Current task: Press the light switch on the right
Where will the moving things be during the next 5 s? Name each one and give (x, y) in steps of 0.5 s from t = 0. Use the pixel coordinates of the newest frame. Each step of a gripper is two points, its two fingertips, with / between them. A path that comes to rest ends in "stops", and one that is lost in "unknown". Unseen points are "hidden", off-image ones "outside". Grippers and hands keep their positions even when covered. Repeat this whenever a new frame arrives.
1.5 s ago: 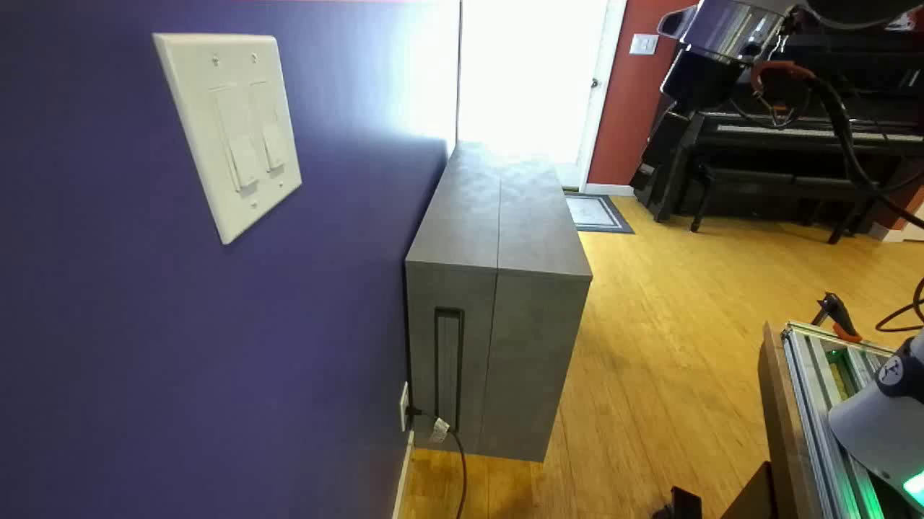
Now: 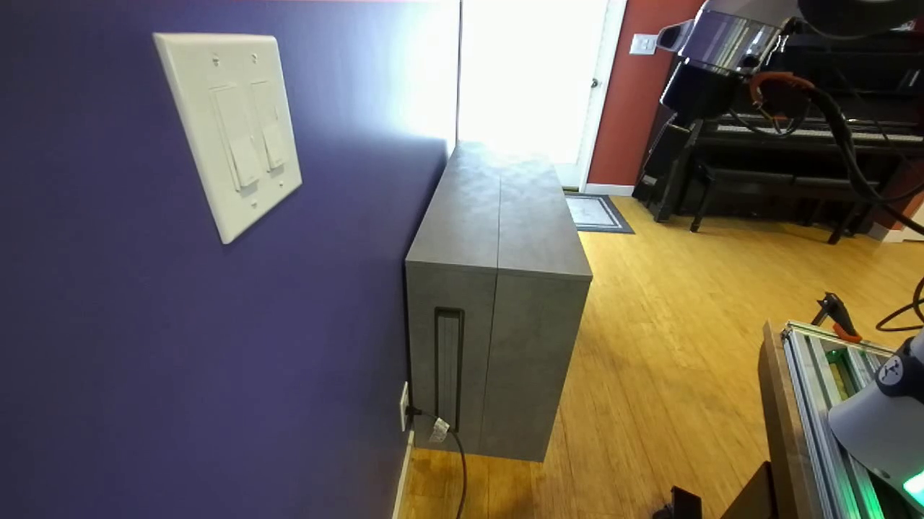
gripper: (647, 181)/(638, 197) (644, 183)/(635, 198) (626, 217)/(629, 218) (590, 199)/(589, 161) (570, 185)/(564, 133) (533, 153)/(521, 98) (453, 120)/(450, 85) (411, 122)/(411, 122) (371, 122)/(371, 121) (361, 119)/(361, 118) (338, 146)/(338, 146)

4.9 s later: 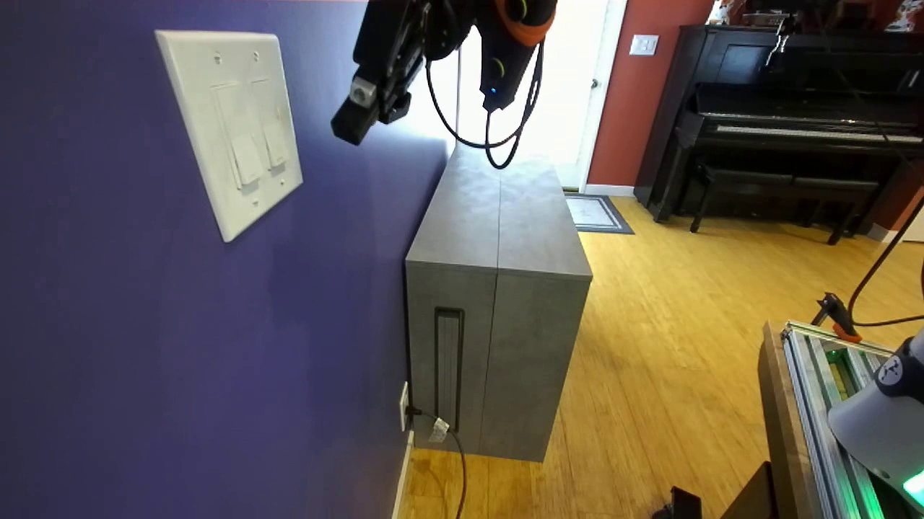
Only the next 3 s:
gripper: (345, 141)/(345, 140) (326, 145)/(326, 144) (294, 150)/(293, 149) (283, 154)/(282, 153) (358, 172)/(357, 172) (493, 82)/(483, 61) outside

